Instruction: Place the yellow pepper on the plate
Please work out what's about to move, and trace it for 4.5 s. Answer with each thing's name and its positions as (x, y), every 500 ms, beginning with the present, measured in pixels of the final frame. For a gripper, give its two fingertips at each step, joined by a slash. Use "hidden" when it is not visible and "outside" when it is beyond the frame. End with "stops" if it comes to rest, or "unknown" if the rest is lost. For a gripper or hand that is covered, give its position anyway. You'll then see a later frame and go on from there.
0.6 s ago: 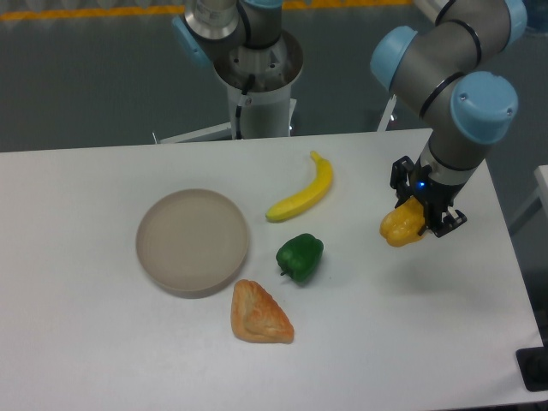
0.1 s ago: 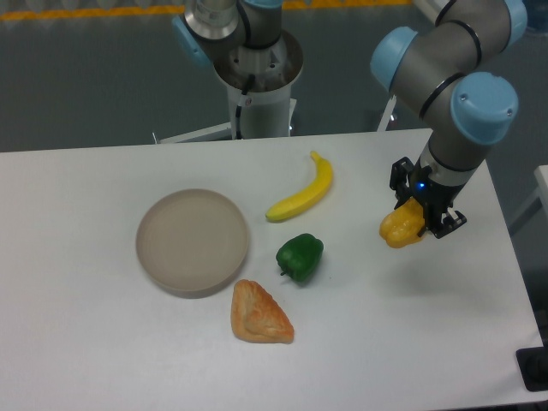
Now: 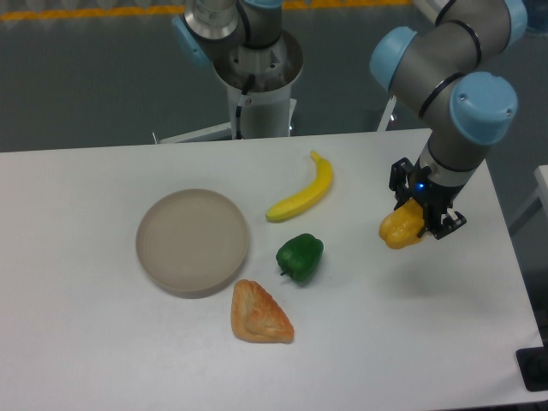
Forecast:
yellow pepper: (402, 226) (331, 231) (259, 233) (199, 232) (190, 238) (193, 233) stops
gripper: (412, 226)/(407, 220) (364, 233)/(359, 227) (265, 232)/(261, 226) (208, 227)/(204, 220) (203, 250)/(182, 214) (245, 244)/(219, 211) (338, 242)/(306, 209) (400, 231)/(368, 197) (408, 238)/(378, 203) unknown

